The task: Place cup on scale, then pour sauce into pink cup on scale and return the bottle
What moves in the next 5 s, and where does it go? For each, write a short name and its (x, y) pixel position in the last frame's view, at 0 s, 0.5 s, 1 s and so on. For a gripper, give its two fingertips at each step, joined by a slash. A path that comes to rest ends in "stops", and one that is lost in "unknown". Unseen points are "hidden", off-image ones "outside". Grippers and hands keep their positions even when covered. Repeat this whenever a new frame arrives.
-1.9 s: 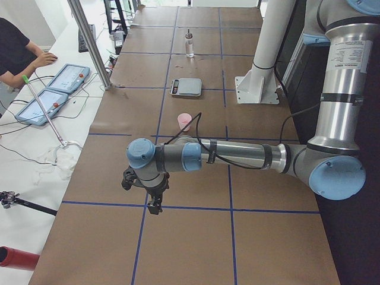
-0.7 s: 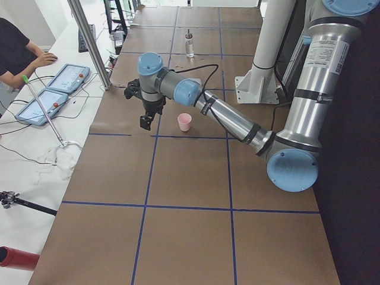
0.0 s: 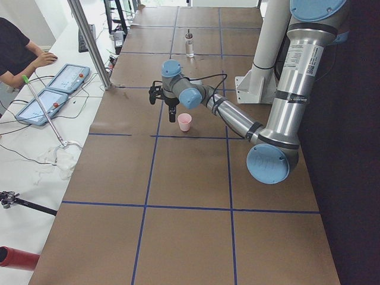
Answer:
pink cup: (185, 122) (185, 122) (185, 122) (185, 122) (185, 122) (185, 112) (186, 97) (186, 81) (187, 77) (187, 79) (188, 80)
robot's left gripper: (173, 122)/(174, 108) (184, 127)/(182, 114) (187, 130)/(185, 117) (187, 130)/(186, 119) (186, 129)/(186, 124) (187, 120)/(187, 120) (187, 96)/(187, 96) (189, 79)/(189, 79) (190, 80)/(190, 79) (190, 82)/(190, 82) (191, 83)/(190, 81)

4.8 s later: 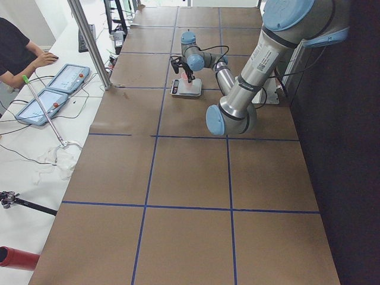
robot's left gripper: (190, 83)/(190, 82) (193, 83)/(190, 75) (188, 76)/(185, 65) (177, 78)/(175, 66) (163, 91)/(164, 79) (146, 116)/(154, 104) (144, 144)/(157, 131) (144, 162)/(157, 148) stops
robot's right gripper: (184, 3)/outside (184, 1)/outside outside (187, 7)/(187, 3) (192, 22)/(193, 18) (199, 32)/(199, 27) (198, 37)/(198, 32) (194, 44)/(194, 38) (193, 48)/(193, 42) (192, 50)/(192, 43) (191, 53)/(192, 46)

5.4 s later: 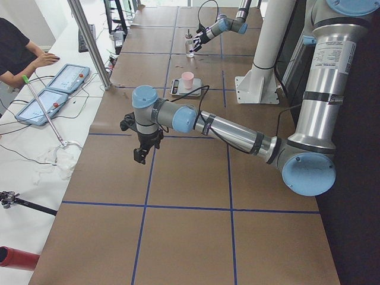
clear glass sauce bottle: (189, 45) (189, 45) (189, 45) (189, 45) (189, 44) (188, 42) (187, 40) (185, 39) (183, 40) (180, 43) (178, 48)
robot's left gripper: (144, 163)/(157, 149) (144, 163)/(157, 149) (144, 162)/(157, 148) (144, 162)/(157, 148) (142, 162)/(155, 149) (140, 162)/(154, 149) (140, 162)/(154, 149) (143, 172)/(157, 159) (144, 192)/(157, 175) (146, 201)/(158, 183) (146, 202)/(158, 184)
robot's right gripper: (190, 53)/(191, 45) (189, 52)/(190, 44) (189, 52)/(190, 44) (189, 52)/(189, 44) (188, 51)/(188, 45) (187, 48)/(187, 43) (186, 45)/(186, 39) (184, 47)/(182, 39) (181, 47)/(178, 38) (178, 48)/(175, 39) (176, 56)/(174, 46)

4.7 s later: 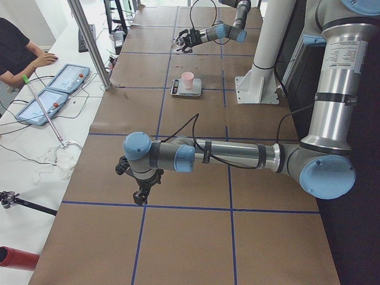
clear glass sauce bottle: (179, 43) (178, 50) (179, 52) (180, 54) (180, 53) stops
robot's right gripper: (177, 50)/(175, 41) (176, 57)/(175, 48) (178, 59)/(177, 50) (178, 57)/(176, 49) (177, 55)/(176, 47) (176, 52)/(175, 46) (175, 49)/(174, 44) (175, 50)/(174, 44) (175, 52)/(175, 44) (176, 55)/(175, 46) (177, 57)/(176, 47)

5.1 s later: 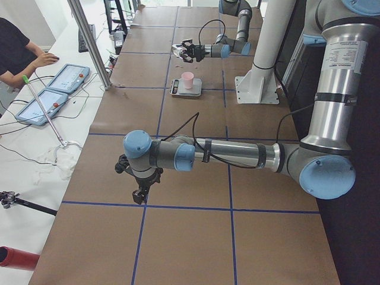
clear glass sauce bottle: (178, 50) (180, 46) (182, 43) (181, 40) (180, 38) (181, 37) (183, 39) (185, 42) stops
robot's left gripper: (145, 201)/(158, 183) (144, 200)/(157, 182) (143, 197)/(156, 180) (143, 195)/(156, 177) (142, 191)/(156, 174) (141, 189)/(155, 172) stops
robot's right gripper: (177, 57)/(176, 47) (179, 55)/(178, 45) (180, 50)/(179, 42) (178, 49)/(179, 42) (178, 45)/(180, 39) (179, 43)/(182, 38) (182, 45)/(184, 41) (183, 47)/(185, 43) stops

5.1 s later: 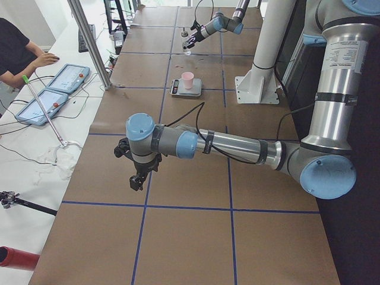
robot's right gripper: (184, 49)/(186, 44) (184, 49)/(186, 44) (184, 49)/(186, 44) (184, 49)/(186, 44) (185, 49)/(187, 43) (186, 50)/(188, 43) (191, 48)/(193, 41) (198, 47)/(200, 39) (207, 41)/(209, 34) (199, 26)/(200, 18) (188, 11)/(188, 4)

